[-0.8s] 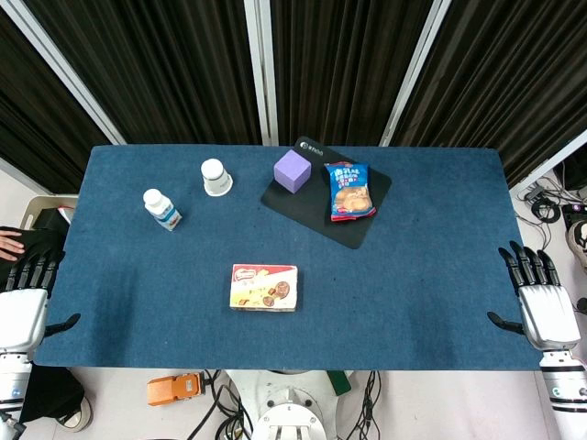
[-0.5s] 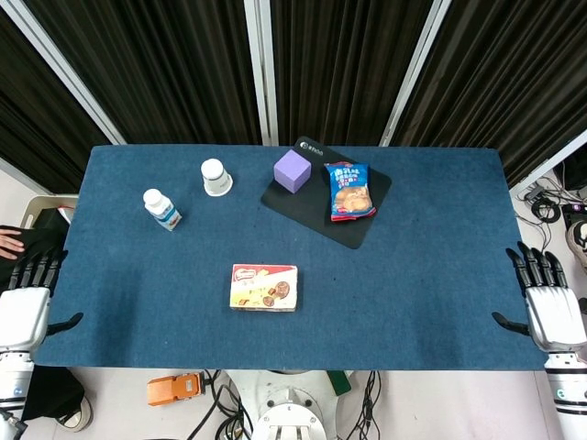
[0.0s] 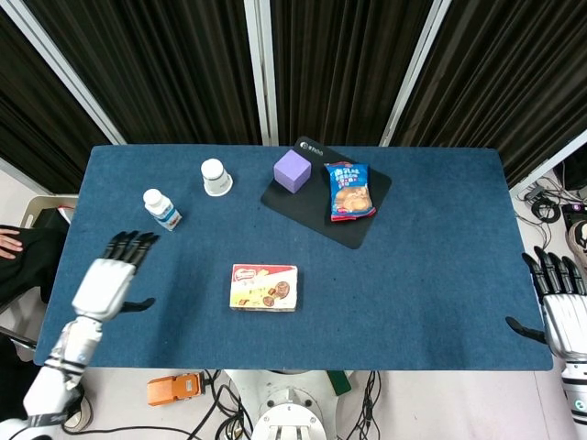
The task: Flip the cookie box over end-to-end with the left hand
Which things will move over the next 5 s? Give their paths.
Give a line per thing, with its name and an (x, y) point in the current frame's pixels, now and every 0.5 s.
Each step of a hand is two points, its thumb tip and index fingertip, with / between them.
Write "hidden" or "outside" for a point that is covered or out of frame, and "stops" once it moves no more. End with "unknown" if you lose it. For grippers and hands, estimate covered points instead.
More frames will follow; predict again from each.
red and yellow cookie box: (263, 288) (263, 288) (263, 288) (263, 288) (263, 285) (269, 273) (284, 254) (281, 250) (275, 252) (271, 250) (269, 248)
left robot hand: (153, 300)/(159, 236) (223, 310)/(247, 249) (272, 320)/(298, 261) (280, 315)/(300, 259) (280, 311)/(298, 260) (285, 300)/(299, 249) (294, 274)/(295, 223) (287, 263)/(280, 215) (278, 266)/(273, 219) (273, 268)/(268, 215) (263, 271)/(263, 210)

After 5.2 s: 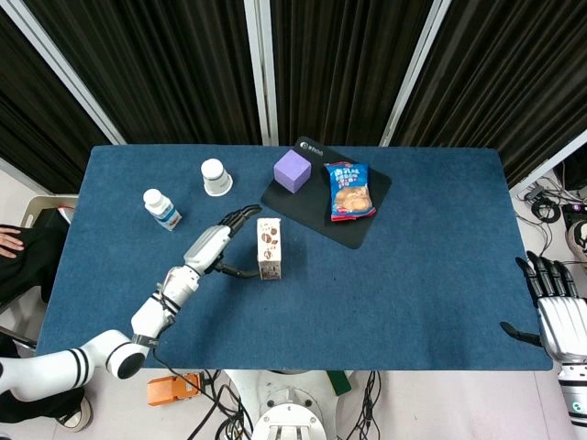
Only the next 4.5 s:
red and yellow cookie box: (269, 248) (269, 248) (269, 248) (269, 248) (269, 248) (280, 248) (298, 245) (297, 255) (289, 260) (287, 261)
left robot hand: (259, 273)/(261, 209) (265, 271)/(275, 208) (270, 272)/(285, 210) (273, 273)/(287, 212) (273, 268)/(283, 223) (281, 261)/(286, 225) (289, 259)/(293, 221) (284, 273)/(290, 224) (269, 276)/(279, 219) (178, 269)/(181, 208)
right robot hand: (501, 324)/(516, 258) (500, 324)/(514, 258) (499, 326)/(511, 262) (497, 328)/(509, 264) (497, 327)/(508, 264) (498, 327)/(510, 263) (496, 326)/(507, 263) (498, 327)/(510, 263) (500, 327)/(512, 262) (512, 323)/(533, 258)

